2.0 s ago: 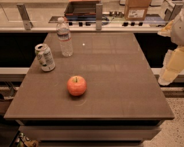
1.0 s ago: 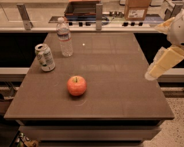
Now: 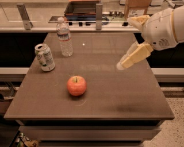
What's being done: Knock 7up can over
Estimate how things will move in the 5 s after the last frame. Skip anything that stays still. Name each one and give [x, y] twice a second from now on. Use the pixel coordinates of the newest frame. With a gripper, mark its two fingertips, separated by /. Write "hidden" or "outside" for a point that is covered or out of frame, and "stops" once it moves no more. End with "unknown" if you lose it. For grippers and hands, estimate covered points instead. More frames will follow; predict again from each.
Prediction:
robot gripper with yellow fingers: [118, 67]/[128, 20] [108, 67]/[120, 21] [101, 67]/[114, 20] [97, 66]/[112, 22] [87, 68]/[102, 25] [75, 70]/[90, 30] [63, 72]/[79, 35] [56, 72]/[72, 37] [47, 73]/[65, 40] [40, 73]/[58, 42] [35, 71]/[54, 41]

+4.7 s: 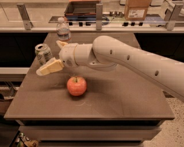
silver and green 7up can: [45, 58] [45, 58] [44, 58] [43, 59] [43, 59] [47, 57] [52, 55] [55, 54] [58, 54] [59, 54] [58, 56]
robot gripper with yellow fingers: [38, 73]/[57, 42] [34, 71]/[53, 40] [32, 65]/[48, 43] [32, 60]/[43, 45] [32, 59]/[43, 45] [36, 57]/[47, 44] [41, 56]/[51, 42] [45, 55]/[54, 41] [47, 55]/[55, 42] [48, 56]/[56, 43] [47, 58]/[54, 45]

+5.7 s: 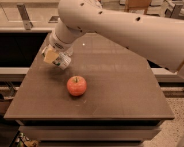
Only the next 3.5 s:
silver and green 7up can: [56, 58] [55, 59] [53, 62] [53, 64] [50, 66] [47, 67] [47, 67] [48, 65]
robot gripper with yellow fingers: [45, 61]/[52, 48] [44, 63]/[51, 51] [43, 67]/[49, 54] [42, 72]/[48, 58] [39, 74]/[45, 61] [36, 75]/[43, 61] [36, 75]/[43, 61] [35, 82]/[46, 56]

